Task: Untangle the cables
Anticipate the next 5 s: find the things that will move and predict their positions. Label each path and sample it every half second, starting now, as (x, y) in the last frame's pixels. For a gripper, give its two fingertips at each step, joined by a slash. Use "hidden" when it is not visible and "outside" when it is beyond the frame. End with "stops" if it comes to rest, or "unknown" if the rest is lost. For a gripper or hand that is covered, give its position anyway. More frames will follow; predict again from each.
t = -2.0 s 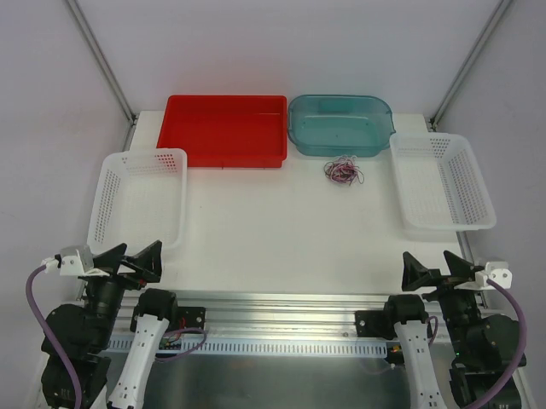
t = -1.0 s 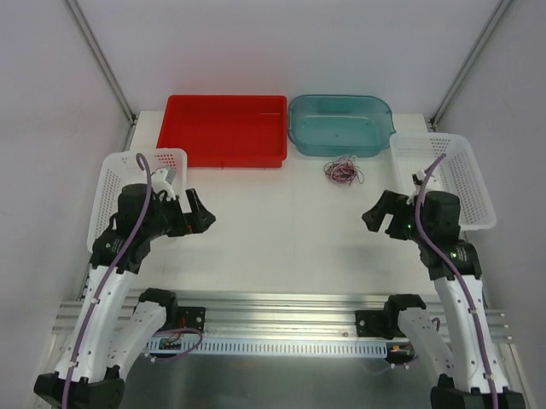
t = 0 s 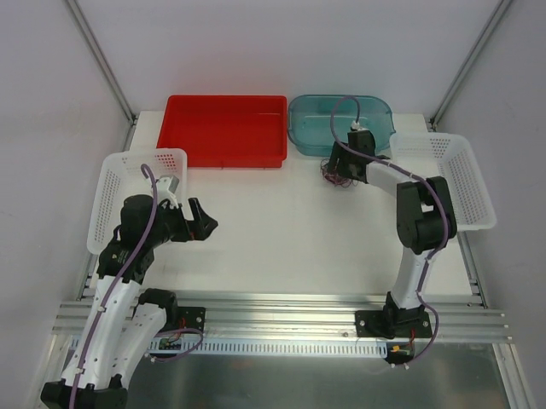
white cable: (339, 172) (326, 187) (292, 220) (292, 247) (293, 245) (293, 245) (293, 245) (293, 245) (291, 241) (286, 232) (271, 215)
white cable: (339, 172) (326, 187) (292, 220) (292, 247) (294, 246) (294, 246) (294, 246) (294, 246) (296, 245) (307, 242) (330, 235)
thin red cable: (338, 174) (325, 188) (291, 222) (291, 249) (293, 248) (293, 248) (293, 248) (293, 248) (295, 247) (306, 244) (329, 237)
dark brown cable: (339, 174) (326, 188) (292, 222) (292, 249) (294, 248) (294, 248) (294, 248) (294, 248) (297, 247) (308, 245) (332, 239)
purple cable: (339, 174) (326, 188) (292, 222) (292, 250) (294, 249) (294, 249) (294, 249) (294, 249) (297, 248) (308, 246) (332, 240)
pink cable: (337, 174) (324, 188) (291, 222) (290, 250) (293, 249) (293, 249) (293, 249) (293, 249) (295, 248) (306, 246) (329, 240)
robot's left gripper: (190, 221)/(216, 221) (193, 221)/(219, 221) (213, 230)/(236, 231) (243, 253)/(266, 253) (260, 233)/(283, 232) (273, 230)/(291, 230) (278, 232)/(289, 232) (285, 232)/(286, 232) (279, 228)/(280, 228) (251, 213)/(252, 213) (208, 189)/(209, 188)
robot's right gripper: (329, 169)/(348, 173) (328, 189)/(328, 189) (295, 231)/(295, 231) (293, 254)/(308, 245) (315, 243)/(336, 238) (317, 245)/(339, 242) (312, 246)/(333, 242) (300, 249)/(321, 246) (300, 254)/(307, 253) (327, 245)/(327, 245) (368, 225)/(368, 225)

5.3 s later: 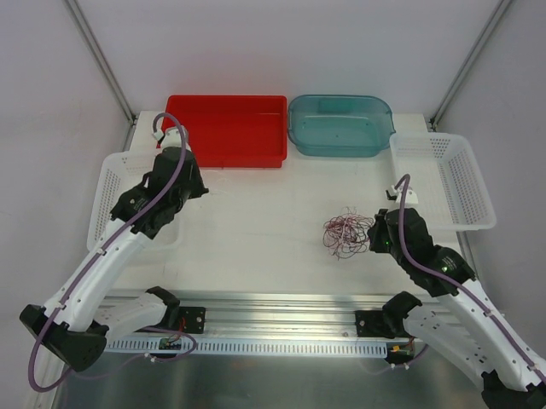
white cable: (260, 203) (208, 149) (202, 145) (217, 122) (230, 102) (242, 137) (237, 134) stops
white cable: (346, 230) (339, 227) (346, 243) (344, 250) (344, 252) (345, 252) (345, 252) (319, 253) (309, 248) stops
thin red cable: (345, 233) (338, 229) (344, 246) (341, 252) (342, 254) (342, 255) (342, 255) (318, 257) (308, 253) stops
dark brown cable: (348, 235) (345, 233) (345, 248) (342, 253) (342, 255) (343, 256) (343, 256) (319, 259) (308, 255) stops
purple cable: (349, 237) (346, 235) (348, 250) (345, 256) (346, 258) (346, 259) (346, 259) (322, 261) (311, 256) stops
pink cable: (345, 236) (340, 233) (342, 249) (338, 256) (338, 258) (339, 258) (339, 258) (314, 261) (303, 258) stops
robot's left gripper: (199, 178)/(200, 178) (165, 126)/(166, 126) (177, 132)/(178, 131) (195, 98)/(196, 98) (207, 54)/(208, 54) (208, 102)/(224, 98) (204, 134)/(231, 126) (233, 216)/(257, 213) (252, 239)/(278, 240) (274, 249)/(299, 253) (277, 253)/(301, 257)
robot's right gripper: (370, 231)/(370, 231) (373, 239)/(373, 239) (367, 249)/(367, 249) (340, 247)/(360, 247) (332, 244)/(357, 242) (331, 244)/(356, 241) (339, 242)/(367, 242) (308, 253)/(333, 251) (303, 229)/(327, 227) (315, 223)/(328, 223) (309, 227)/(315, 226)

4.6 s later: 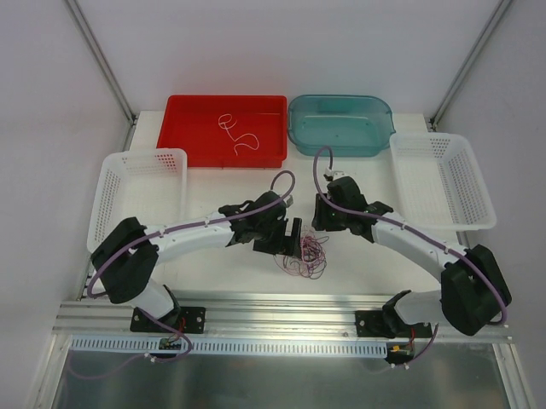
white cable: (306, 246) (306, 246) (308, 244) (322, 220) (361, 182) (388, 167) (346, 185) (320, 206) (309, 215) (300, 207) (270, 141)
thin red cable: (305, 251) (305, 251) (307, 251) (313, 238) (335, 202) (357, 213) (323, 215) (318, 217) (314, 225) (312, 226) (299, 216)
dark brown cable: (305, 254) (305, 254) (306, 254) (310, 248) (300, 228) (290, 231) (282, 234) (277, 236) stops
purple cable: (308, 255) (308, 255) (309, 255) (310, 251) (292, 238) (278, 240) stops
pink cable: (300, 257) (300, 257) (301, 258) (303, 258) (276, 247) (260, 245) stops
robot's left gripper: (277, 252)/(301, 255) (278, 254)/(301, 257) (286, 260)/(292, 261) (289, 261)/(290, 261) (259, 251)/(260, 251) (243, 248)/(243, 248) (241, 250)/(246, 249) (261, 216)/(282, 221) (292, 210)/(306, 218) (299, 210)/(300, 211) (257, 116)/(258, 116)
robot's right gripper: (313, 223)/(323, 223) (310, 227)/(312, 227) (312, 223)/(312, 223) (334, 196)/(334, 196) (385, 167)/(385, 167) (419, 147)/(419, 147) (357, 176)/(357, 176) (326, 196)/(326, 196) (309, 210)/(309, 210) (306, 220)/(314, 213) (316, 234)/(331, 230)

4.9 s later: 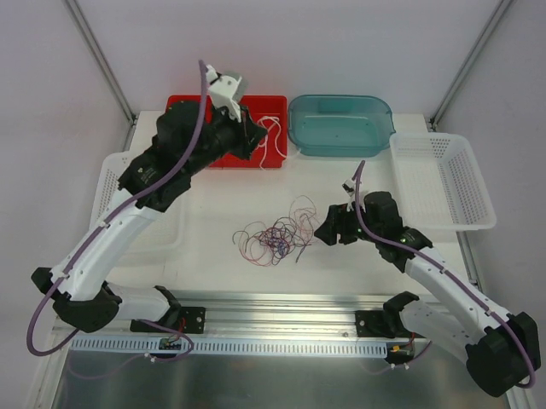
white cable: (275, 145) (242, 117) (236, 115) (236, 119) (222, 117) (195, 93) (209, 102) (221, 113) (230, 121) stops
thin red cable: (302, 219) (278, 199) (275, 199) (276, 202) (277, 205) (288, 219) (302, 220) (311, 224) (320, 227) (324, 229) (325, 231)
dark brown cable: (276, 236) (278, 235) (278, 234) (278, 234) (278, 236) (283, 239) stops
robot's left gripper: (267, 130)/(268, 130) (221, 76)/(222, 77) (223, 86)/(224, 86) (224, 91)/(226, 91) (201, 87)/(202, 87) (185, 75)/(187, 75) (199, 63)/(200, 62) (212, 102)/(232, 97) (233, 157)/(259, 154) (262, 221)/(288, 223) (254, 243)/(281, 244)
robot's right gripper: (315, 233)/(330, 228) (312, 234)/(327, 231) (265, 200)/(279, 192) (238, 189)/(245, 185) (266, 217)/(266, 217) (307, 240)/(307, 240) (316, 247)/(316, 247) (318, 246)/(318, 246) (345, 224)/(345, 224) (339, 229)/(343, 229) (318, 234)/(328, 234)

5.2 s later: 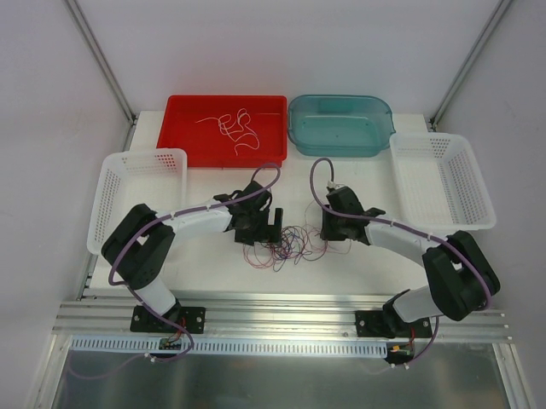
thin red cable: (325, 232) (339, 218) (356, 204) (347, 231) (347, 239) (348, 241) (348, 202) (372, 193) (396, 159) (474, 102) (437, 152)
dark brown cable: (287, 241) (293, 236) (298, 231) (290, 237) (288, 238) (288, 238) (288, 235) (295, 235) (298, 222) (286, 238) (286, 238)
purple cable: (283, 248) (285, 248) (280, 247) (272, 247) stops
pink cable: (264, 251) (265, 251) (259, 252) (250, 253) stops
robot's left gripper: (254, 243)/(281, 244) (250, 242)/(277, 243) (247, 242)/(274, 243) (227, 249)/(254, 248) (225, 249)/(253, 248) (224, 252)/(252, 251) (224, 252)/(252, 251) (225, 251)/(253, 250) (227, 248)/(255, 248) stops
robot's right gripper: (321, 235)/(324, 235) (349, 202)/(349, 202) (373, 186)/(375, 186) (352, 229)/(364, 230) (321, 231)/(339, 225) (325, 235)/(328, 233) (350, 184)/(350, 184) (399, 125)/(399, 125) (465, 80)/(465, 80) (514, 48)/(514, 48) (486, 99)/(486, 99)

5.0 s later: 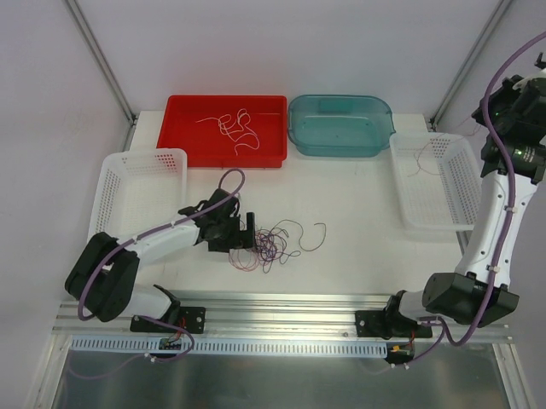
thin red cable: (437, 152) (414, 162) (376, 173) (390, 185) (416, 196) (433, 202) (433, 199) (433, 199) (433, 199) (433, 201) (433, 205)
dark brown cable: (286, 238) (283, 238) (283, 238) (283, 238) (283, 238) (283, 238) (283, 238) (283, 238) (285, 237) (302, 219) (331, 188)
robot's left gripper: (230, 249)/(257, 247) (239, 184)/(266, 191) (221, 181)/(250, 192) (206, 181)/(238, 189) (205, 181)/(237, 188) (204, 180)/(235, 187) (210, 186)/(241, 192) (222, 239)/(251, 237) (232, 251)/(260, 247) (236, 252)/(259, 248) (239, 251)/(259, 247)
robot's right gripper: (486, 99)/(486, 99) (434, 121)/(434, 121) (376, 148)/(376, 148) (422, 123)/(422, 123) (461, 131)/(466, 133) (402, 144)/(429, 151) (296, 227)/(314, 219) (286, 231)/(303, 222) (297, 231)/(302, 229) (331, 194)/(331, 194) (393, 137)/(393, 137)

